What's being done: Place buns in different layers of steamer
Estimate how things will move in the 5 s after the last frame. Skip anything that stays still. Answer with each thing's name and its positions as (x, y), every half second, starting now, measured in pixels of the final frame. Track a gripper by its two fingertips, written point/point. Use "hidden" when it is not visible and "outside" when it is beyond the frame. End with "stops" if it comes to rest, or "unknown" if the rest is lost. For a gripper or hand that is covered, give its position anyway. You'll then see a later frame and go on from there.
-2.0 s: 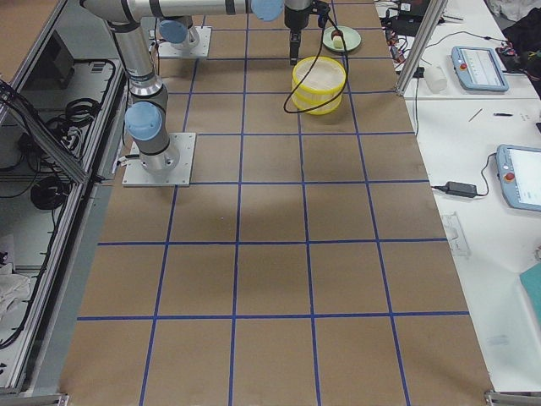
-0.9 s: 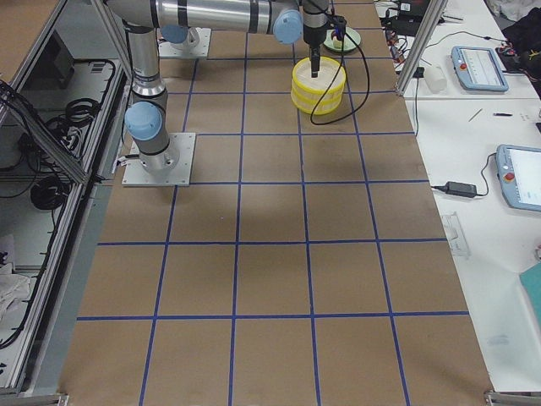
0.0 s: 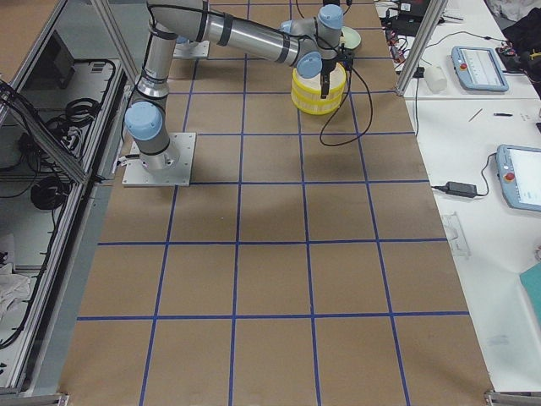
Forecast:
yellow steamer layer: (319, 79) (319, 77) (320, 74) (318, 81) (314, 93) stops
robot's left gripper: (335, 29)/(336, 40) (342, 32)/(343, 42) (341, 35)/(342, 45) (341, 36)/(341, 45) (340, 40)/(340, 44) (341, 35)/(341, 37) (342, 33)/(342, 34) (333, 57)/(334, 58) (322, 74)/(323, 75) (317, 74)/(324, 79) (323, 60)/(330, 68)
robot's right gripper: (321, 83)/(322, 98) (321, 91)/(321, 98) (321, 86)/(321, 88) (321, 92)/(321, 94) (319, 107)/(319, 109) stops

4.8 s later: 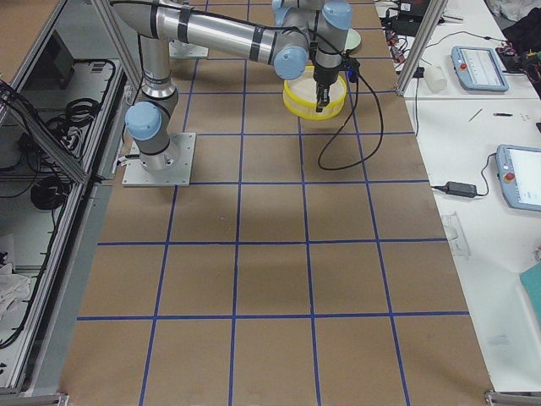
yellow steamer layer: (314, 95) (316, 87) (318, 78) (319, 73) (319, 75) stops
robot's left gripper: (317, 70)/(326, 76) (331, 44)/(336, 54) (337, 17)/(340, 27) (334, 15)/(336, 25) (333, 27)/(334, 37) (333, 34)/(334, 43) (335, 35)/(336, 38) (335, 27)/(335, 28) (336, 24)/(336, 26) (329, 45)/(330, 46) (318, 65)/(319, 66)
robot's right gripper: (319, 109)/(319, 111) (318, 108)/(318, 109) (318, 91)/(317, 92) (318, 85)/(318, 87) (318, 89)/(318, 91) (318, 91)/(318, 92) (318, 91)/(317, 92) (318, 91)/(317, 93) (320, 82)/(318, 93) (307, 61)/(306, 76) (300, 54)/(300, 71)

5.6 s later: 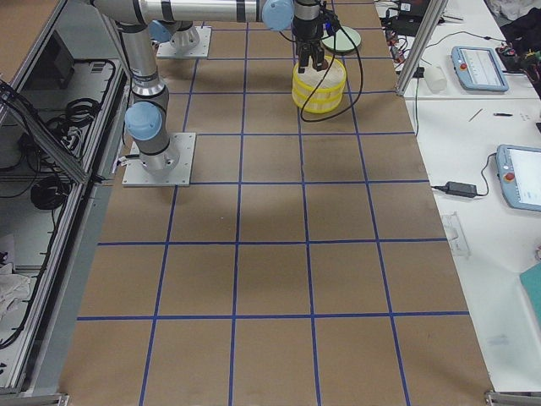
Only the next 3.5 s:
robot's left gripper: (316, 63)/(322, 70) (322, 51)/(328, 60) (325, 18)/(329, 27) outside outside stops

